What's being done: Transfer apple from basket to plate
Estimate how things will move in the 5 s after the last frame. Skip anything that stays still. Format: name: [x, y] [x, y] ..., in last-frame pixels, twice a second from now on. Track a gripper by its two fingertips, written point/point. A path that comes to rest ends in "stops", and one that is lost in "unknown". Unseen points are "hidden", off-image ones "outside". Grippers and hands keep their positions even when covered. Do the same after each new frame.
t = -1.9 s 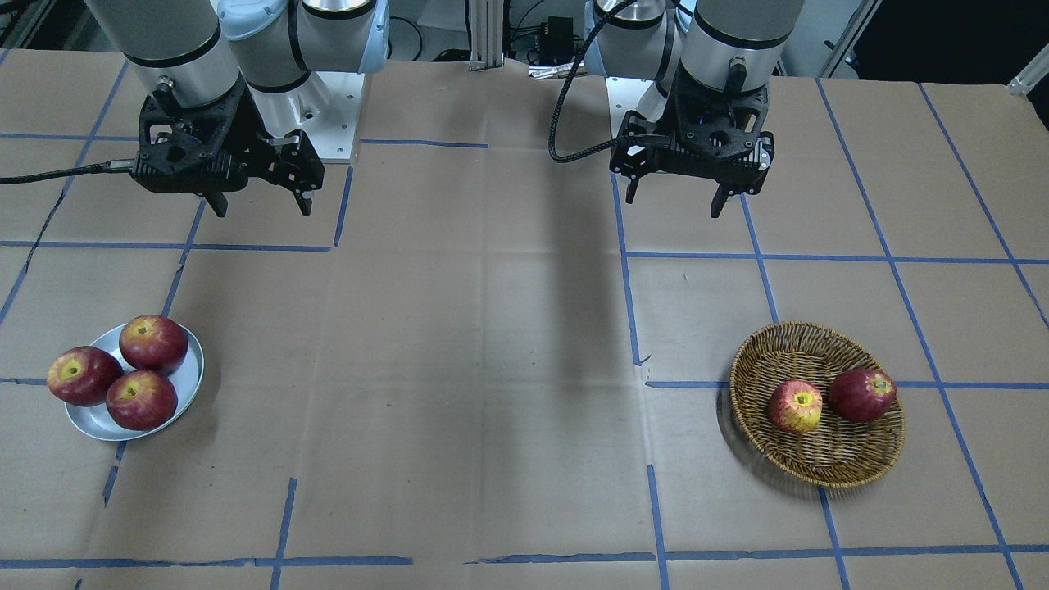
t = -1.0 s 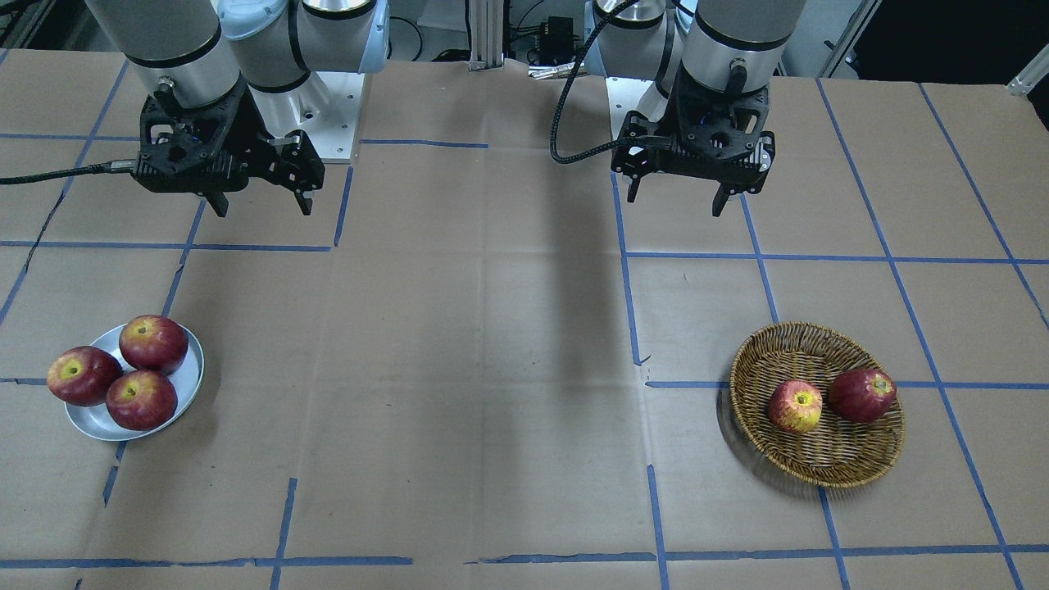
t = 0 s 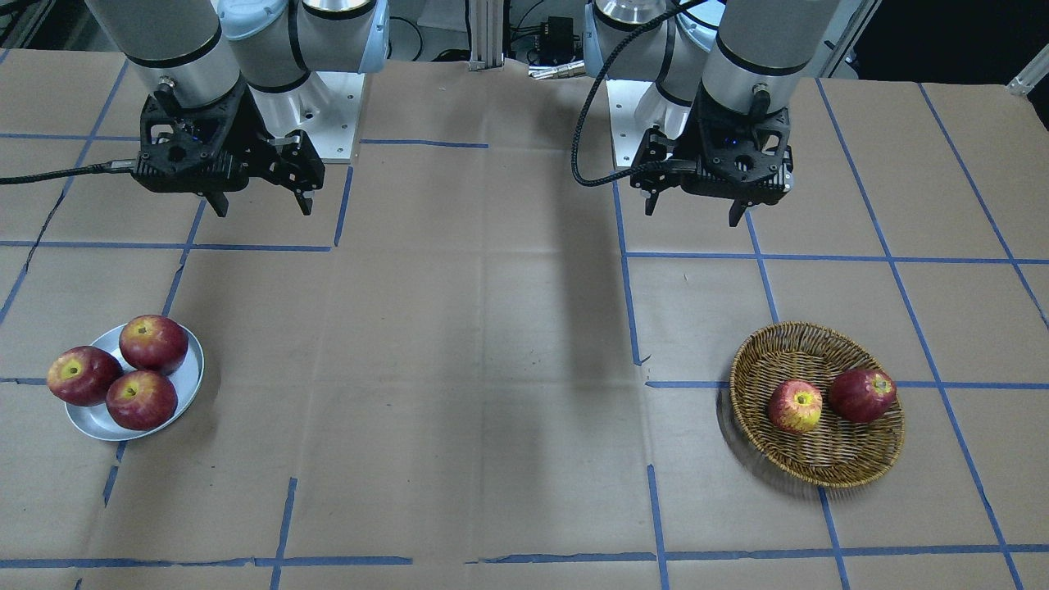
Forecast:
red-yellow apple: [795, 406] [795, 406] [795, 406] [795, 406] [784, 403] [746, 392] [708, 382] [610, 374] [481, 375] stops
robot's left gripper: [728, 223]/[652, 212] [804, 267]/[732, 249] [849, 352]/[781, 330] [856, 392]/[793, 370] [833, 402]/[775, 382] [815, 414]/[772, 400] [789, 384]/[752, 374] [611, 372]/[573, 366] [494, 375]/[461, 369] [489, 380]/[457, 375] [506, 378]/[446, 369]

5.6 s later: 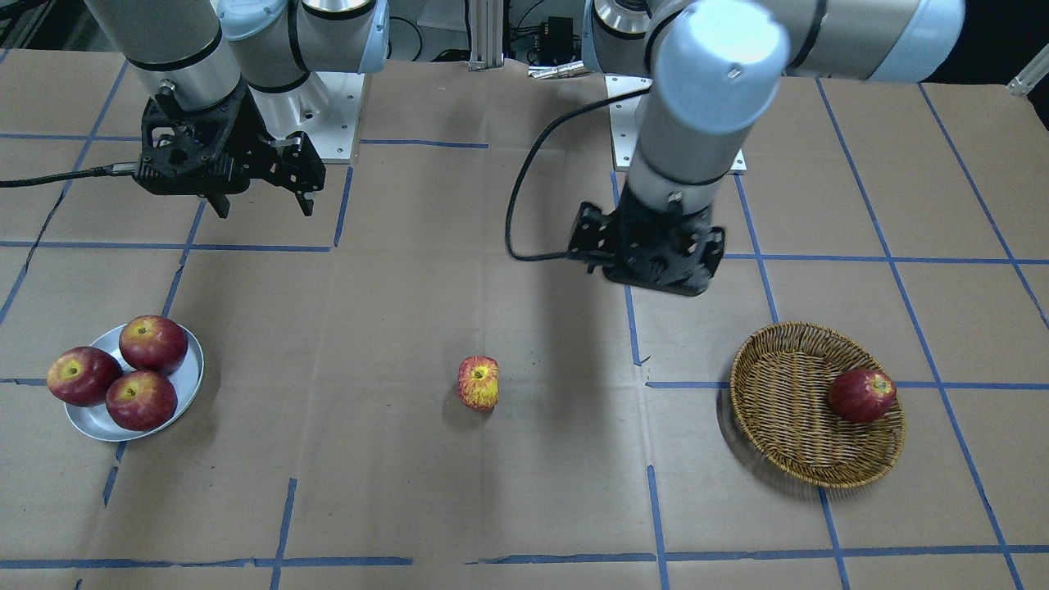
red-yellow apple: [477, 382] [477, 382] [477, 382] [477, 382] [477, 382] [477, 382] [478, 381] [461, 363] [326, 336] [176, 312] [137, 321]
robot's left gripper: [662, 288]/[588, 274] [758, 186]/[679, 168] [764, 180]/[686, 163] [764, 181]/[686, 163] [763, 185]/[685, 168] stops
robot's right gripper: [307, 210]/[231, 211] [315, 212]/[238, 212] [407, 250]/[331, 249] [512, 327]/[444, 324] [513, 369]/[451, 365] [509, 384]/[451, 381] [501, 392]/[461, 390] [484, 371]/[448, 369] [359, 331]/[317, 330] [204, 312]/[160, 315] [126, 317]/[83, 323]

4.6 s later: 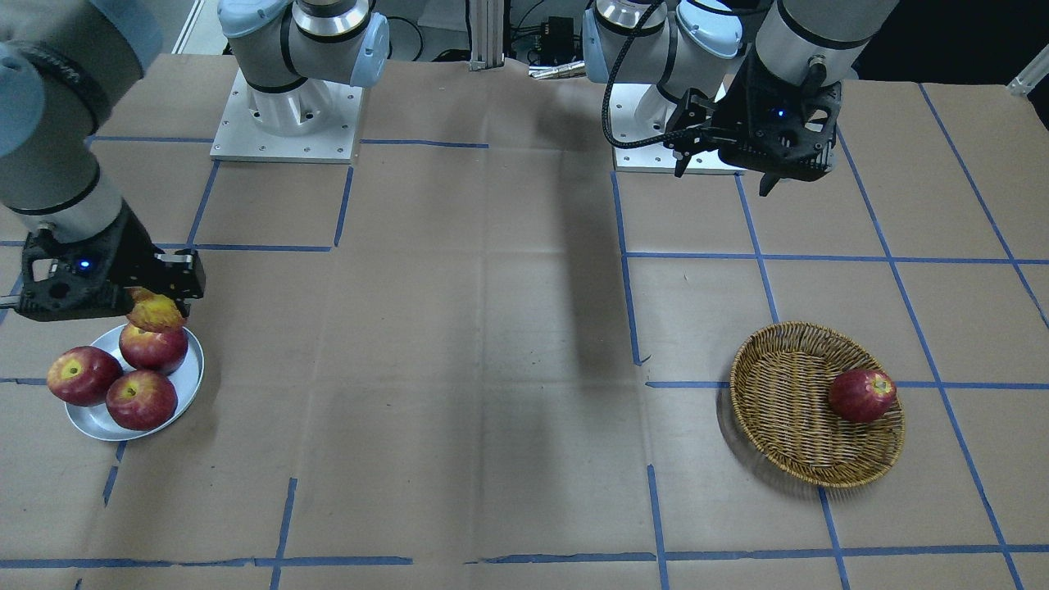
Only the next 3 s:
red-yellow apple: [154, 308] [134, 323] [114, 338] [97, 351] stops
robot's right gripper: [187, 311]/[142, 314] [122, 322]/[80, 328] [122, 345]/[81, 352] [126, 355]/[79, 363] [130, 341]/[57, 353] [149, 291]/[67, 303] [244, 221]/[164, 226]

